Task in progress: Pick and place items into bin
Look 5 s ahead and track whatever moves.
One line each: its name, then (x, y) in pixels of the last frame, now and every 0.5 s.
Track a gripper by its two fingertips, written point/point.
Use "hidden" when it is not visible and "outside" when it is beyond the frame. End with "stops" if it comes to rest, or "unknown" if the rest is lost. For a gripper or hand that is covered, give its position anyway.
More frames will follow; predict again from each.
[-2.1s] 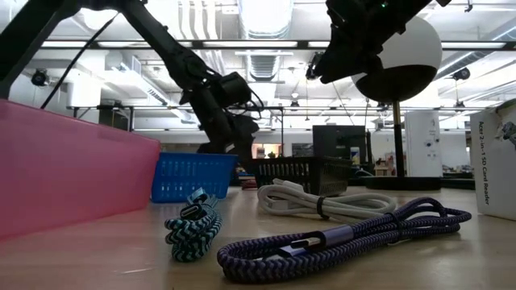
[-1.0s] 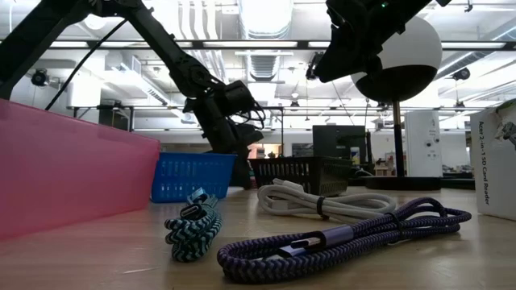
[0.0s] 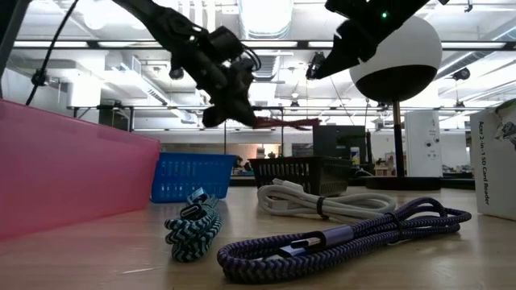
red braided cable: (282, 123) (296, 90) (295, 77) (295, 72) (293, 63) (287, 51) (283, 43) stops
robot's left gripper: (254, 123)/(255, 122) (261, 91)/(262, 89) (261, 78)/(261, 76) (260, 77)/(260, 75) (261, 71)/(261, 62) (254, 34)/(249, 17) (257, 36)/(254, 24) (260, 38)/(251, 13) (264, 68)/(259, 50) (264, 64)/(259, 46) (264, 58)/(262, 51)
robot's right gripper: (315, 77)/(318, 75) (317, 80)/(316, 72) (319, 83)/(317, 73) (317, 79)/(317, 78) (316, 79)/(316, 79) (313, 66)/(313, 66) (306, 57)/(306, 57) stops

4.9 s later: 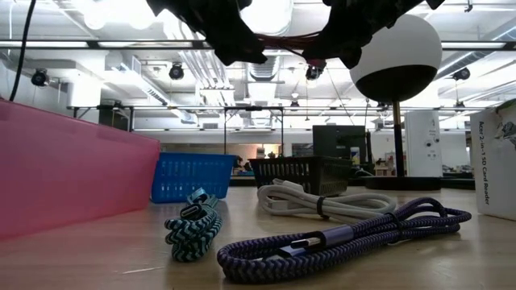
red braided cable: (284, 44) (283, 43) (230, 56) (153, 63) (88, 63) (54, 76) (34, 93) hidden hidden hidden hidden
robot's left gripper: (264, 60)/(261, 50) (263, 54)/(263, 53) (218, 62)/(218, 61) (106, 49)/(107, 48) outside (3, 23)/(4, 22) (1, 44)/(8, 28) outside outside outside outside
robot's right gripper: (304, 57)/(304, 58) (303, 57)/(304, 57) (332, 87)/(333, 92) (338, 91)/(337, 97) (338, 92)/(337, 96) (338, 92)/(337, 96) (338, 92)/(337, 96) (342, 99)/(341, 102) (346, 105)/(345, 109) (325, 47)/(321, 56) outside/(324, 31)

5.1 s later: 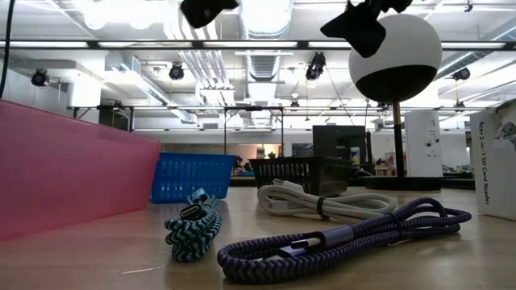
white cable: (326, 202) (326, 202) (326, 202) (327, 203) (328, 203) (329, 203) (330, 202) (319, 184) (292, 139) (253, 59) hidden
robot's left gripper: (235, 6)/outside (196, 39)/(186, 25) (191, 43)/(180, 30) (191, 43)/(180, 30) (191, 43)/(180, 30) (192, 43)/(180, 30) (192, 43)/(180, 30) (192, 43)/(181, 31) (188, 37)/(176, 25) outside outside
robot's right gripper: outside/(322, 31) outside/(323, 50) (301, 105)/(314, 144) (315, 197)/(322, 210) (306, 179)/(314, 193) (326, 185)/(329, 187) (344, 208)/(344, 204) (361, 216)/(360, 215) (317, 162)/(317, 162) (257, 30)/(257, 31) outside

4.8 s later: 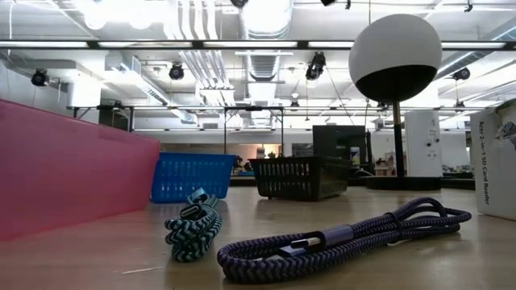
white cable: hidden hidden hidden hidden hidden hidden hidden (89, 59) (34, 81) hidden hidden
robot's left gripper: outside outside outside outside outside outside outside (157, 38)/(156, 34) (20, 94)/(17, 91) outside (166, 70)/(169, 36)
robot's right gripper: outside outside outside outside outside outside outside (275, 20)/(280, 26) (281, 41)/(284, 43) (301, 66)/(302, 65) (301, 66)/(301, 64)

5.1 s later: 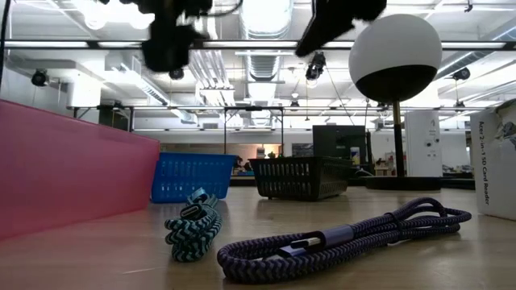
teal braided cable: (193, 226) (193, 226) (193, 226) (193, 226) (193, 226) (193, 226) (187, 225) (177, 224) (167, 223) stops
robot's left gripper: (209, 36)/outside outside (200, 0)/outside (194, 9)/outside (185, 31)/(176, 2) (186, 30)/(176, 1) (191, 22)/outside outside outside outside outside
robot's right gripper: (298, 57)/(298, 55) outside outside (388, 73)/(338, 102) (440, 230)/(371, 218) (445, 243)/(396, 231) (389, 209)/(388, 209) (252, 6)/(253, 6) outside outside outside

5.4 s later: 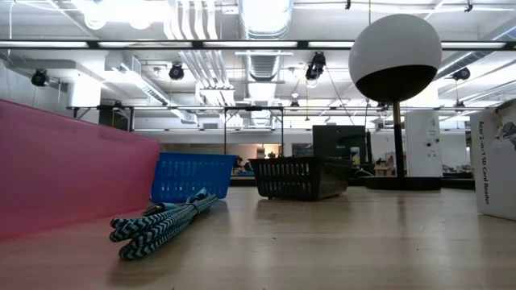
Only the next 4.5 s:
robot's left gripper: outside outside (98, 73)/(97, 71) (56, 74)/(54, 71) (33, 112)/(31, 110) (33, 102)/(11, 79) (122, 39)/outside (203, 13)/outside (210, 94)/(173, 84) (212, 169)/(167, 170)
robot's right gripper: outside outside outside outside/(238, 3) outside/(239, 4) outside/(240, 5) outside/(240, 6) outside outside outside

